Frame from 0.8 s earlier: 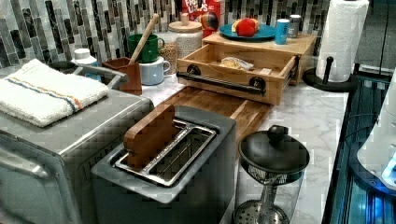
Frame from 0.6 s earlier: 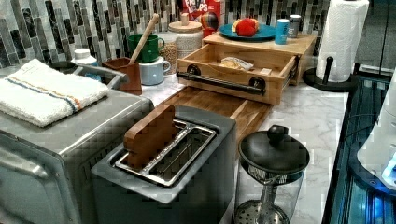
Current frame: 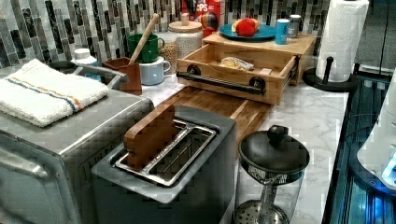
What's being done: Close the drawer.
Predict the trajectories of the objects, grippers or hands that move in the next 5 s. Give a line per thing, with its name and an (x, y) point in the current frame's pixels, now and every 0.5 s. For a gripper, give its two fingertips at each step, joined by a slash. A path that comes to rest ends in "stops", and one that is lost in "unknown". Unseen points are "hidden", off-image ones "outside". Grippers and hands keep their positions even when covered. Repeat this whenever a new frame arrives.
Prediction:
wooden drawer with black handle: (238, 72) (238, 72) (238, 72) (238, 72) (238, 72) (238, 72) (238, 72) (239, 71) (242, 67) (246, 63) (250, 60)
black robot gripper: (191, 12)/(193, 12) (185, 19)/(187, 19) (183, 32)/(185, 32) (180, 46)/(182, 45) (188, 64)/(191, 63) (199, 82)/(201, 82) (205, 97)/(207, 96) (209, 99)/(212, 98) (213, 92)/(216, 91) (219, 85)/(221, 84) (224, 79)/(226, 78)

